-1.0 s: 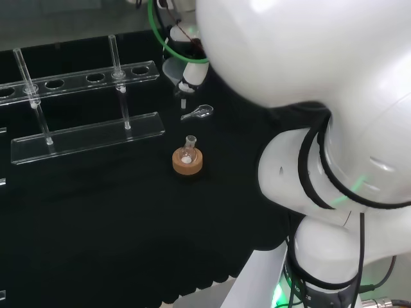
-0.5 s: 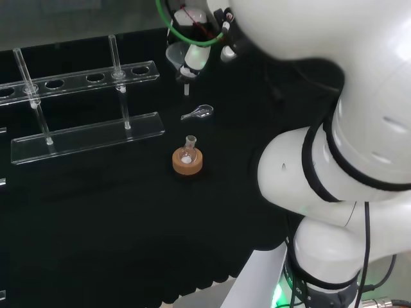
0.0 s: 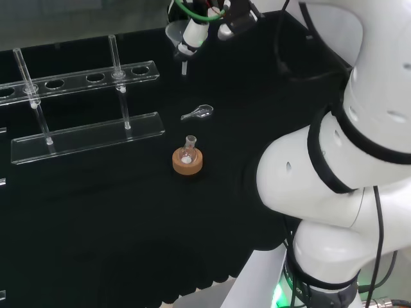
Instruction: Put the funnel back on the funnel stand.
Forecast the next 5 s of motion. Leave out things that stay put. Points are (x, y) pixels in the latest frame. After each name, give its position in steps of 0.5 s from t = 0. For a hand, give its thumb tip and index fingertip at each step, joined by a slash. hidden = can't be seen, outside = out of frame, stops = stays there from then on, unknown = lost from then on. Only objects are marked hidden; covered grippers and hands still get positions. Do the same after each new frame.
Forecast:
translucent plastic funnel: (182, 41) (173, 29) (165, 28) (156, 29) (146, 32) (142, 35) (138, 40) (137, 46) (136, 52) (138, 61) (139, 65)
five-fingered robot hand: (180, 57)/(182, 50) (170, 44)/(172, 38) (163, 43)/(164, 36) (154, 43)/(155, 37) (145, 48)/(145, 41) (141, 50)/(141, 43) (137, 54)/(137, 47) (136, 60)/(135, 52) (136, 67)/(134, 58) (136, 69)/(127, 50) (137, 65)/(124, 36)

